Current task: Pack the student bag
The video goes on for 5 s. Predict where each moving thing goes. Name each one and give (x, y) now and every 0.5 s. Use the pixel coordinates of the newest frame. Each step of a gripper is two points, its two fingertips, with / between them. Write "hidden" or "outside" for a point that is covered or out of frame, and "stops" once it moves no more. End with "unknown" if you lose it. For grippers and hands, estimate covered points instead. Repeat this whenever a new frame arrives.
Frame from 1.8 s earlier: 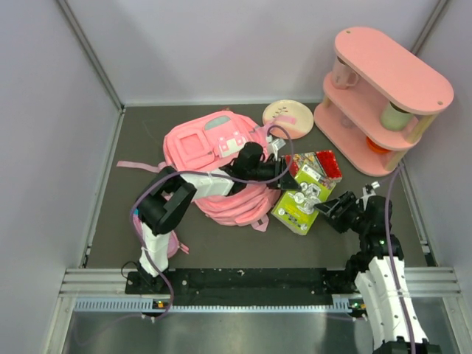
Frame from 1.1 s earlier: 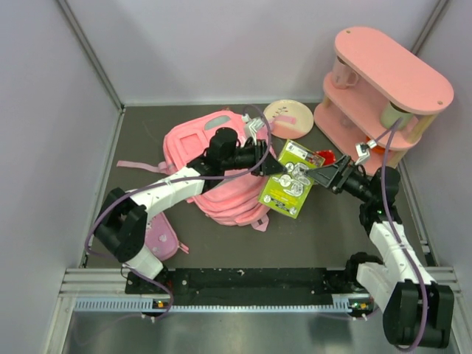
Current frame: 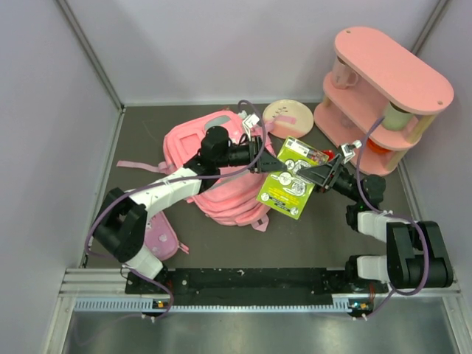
green book: (292, 177) (286, 166) (288, 161) (290, 168) (288, 173) (286, 178) (280, 174) (254, 158) (253, 150) (259, 151) (277, 154)
robot's left gripper: (285, 166)/(287, 166) (277, 154)/(279, 154) (279, 152)/(280, 152) (279, 157)/(281, 157) (274, 159)/(281, 160) (276, 159)/(281, 163) (277, 157)/(279, 158) (233, 150)/(237, 149) (238, 143)/(241, 141) (246, 147)/(247, 145) (242, 154)/(254, 147)
robot's right gripper: (298, 170)/(295, 175) (299, 172)/(302, 174) (294, 173)/(294, 174) (295, 168)/(293, 168) (292, 173)/(292, 172) (290, 177)/(289, 176) (285, 168)/(287, 164) (288, 174)/(297, 180) (271, 169)/(274, 178) (268, 164)/(268, 169) (276, 168)/(277, 169)

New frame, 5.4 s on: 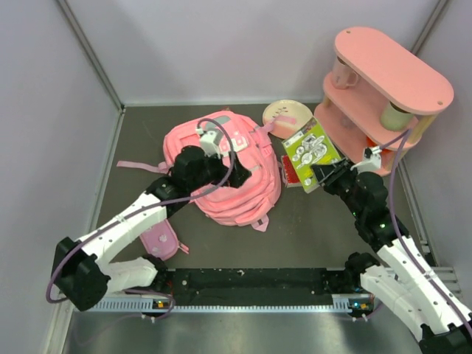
green book: (312, 154) (320, 167) (317, 169) (315, 170) (309, 174) (293, 177) (270, 180) (245, 168) (234, 164) (228, 163) (222, 163)
robot's left gripper: (229, 169)/(250, 173) (243, 202)/(258, 215) (245, 204)/(250, 208) (247, 206)/(247, 206) (243, 181)/(243, 181) (231, 154)/(231, 154) (232, 155)/(232, 155) (235, 155)/(235, 155) (233, 154)/(233, 154) (226, 152)/(226, 152) (224, 157)/(224, 157)
robot's right gripper: (313, 166)/(316, 168) (322, 177)/(326, 179) (320, 178)/(324, 180) (318, 179)/(322, 181) (319, 181)/(323, 183) (296, 184)/(298, 185) (277, 187)/(279, 189) (248, 176)/(249, 179) (228, 160)/(230, 163) (218, 163)/(220, 166) (217, 164)/(228, 175)

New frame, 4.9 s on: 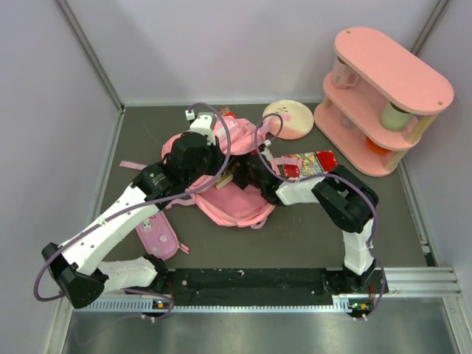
pink backpack: (222, 170) (221, 170) (219, 170) (218, 171) (214, 172) stops
robot's left gripper: (224, 157)/(224, 157) (223, 158)/(223, 158) (223, 158)/(223, 158) (221, 160)/(221, 160) (206, 169)/(206, 169) (185, 168)/(210, 168) (244, 141)/(267, 147) (293, 136)/(309, 145) (297, 151)/(313, 155) (294, 161)/(307, 163) (288, 172)/(301, 174)
robot's right gripper: (216, 163)/(227, 175) (227, 174)/(229, 175) (217, 168)/(224, 176) (226, 172)/(242, 180) (266, 174)/(284, 180) (298, 176)/(319, 187) (315, 185)/(335, 200) (323, 189)/(341, 206) (331, 182)/(350, 200) (326, 182)/(344, 199) (315, 187)/(332, 204)

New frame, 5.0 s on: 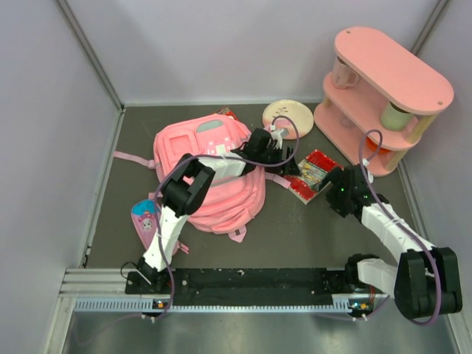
red illustrated book: (311, 176) (311, 176) (313, 177) (309, 190) (309, 196) (309, 196) (309, 196) (309, 195) (309, 194) (309, 191) (300, 175)
robot's left gripper: (288, 172)/(301, 174) (292, 155)/(305, 156) (292, 172)/(304, 172) (287, 188)/(296, 188) (288, 192)/(303, 193) (290, 196)/(303, 196) (291, 195)/(303, 195) (291, 195)/(302, 195) (291, 195)/(302, 195) (289, 195)/(301, 195) (256, 149)/(273, 154)
robot's right gripper: (314, 188)/(331, 205) (312, 185)/(328, 201) (312, 184)/(321, 193) (314, 199)/(318, 203) (317, 195)/(332, 208) (317, 197)/(326, 203) (317, 191)/(322, 195) (317, 190)/(324, 194) (315, 194)/(319, 197) (317, 197)/(318, 197) (312, 169)/(313, 169)

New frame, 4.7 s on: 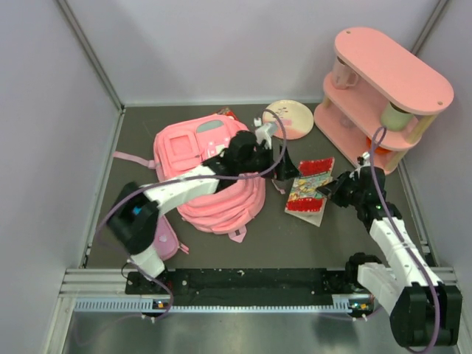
red illustrated book: (310, 189) (291, 163) (272, 175) (256, 180) (226, 174) (230, 171) (236, 171) (239, 176) (242, 178) (245, 176) (251, 170)
robot's left gripper: (283, 170)/(300, 173) (249, 160)/(266, 162) (256, 154)/(269, 158) (252, 157)/(254, 158) (211, 158)/(214, 157) (217, 156)/(219, 156) (222, 156)/(224, 155) (216, 158)/(227, 155) (214, 150)/(231, 151) (222, 151)/(236, 156) (228, 159)/(236, 162)
robot's right gripper: (318, 189)/(319, 190) (301, 167)/(302, 167) (282, 176)/(282, 176) (281, 163)/(291, 167) (273, 190)/(283, 198) (248, 189)/(253, 198) (241, 188)/(241, 195) (243, 190)/(243, 191) (250, 194)/(250, 194) (256, 192)/(257, 192) (260, 187)/(261, 187)

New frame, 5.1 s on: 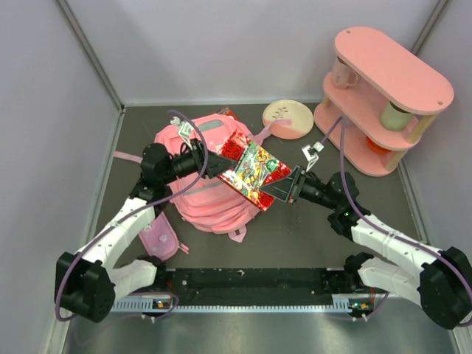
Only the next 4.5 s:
red illustrated book: (251, 170) (250, 168) (249, 167) (260, 167) (281, 169) (302, 175) (301, 180) (300, 180) (295, 180) (275, 188)
robot's left gripper: (232, 160)/(236, 162) (231, 162)/(233, 163) (230, 160)/(231, 160) (231, 159)/(232, 159) (206, 170)/(223, 170) (220, 206)/(238, 217) (222, 215)/(230, 220) (225, 216)/(225, 216) (214, 189)/(214, 189) (213, 169)/(213, 169)
robot's right gripper: (260, 187)/(261, 187) (265, 184)/(271, 182) (262, 180)/(265, 182) (261, 178)/(261, 178) (293, 177)/(294, 178) (309, 188)/(311, 189) (306, 188)/(308, 190) (304, 189)/(307, 190) (304, 187)/(306, 188) (285, 195)/(287, 196)

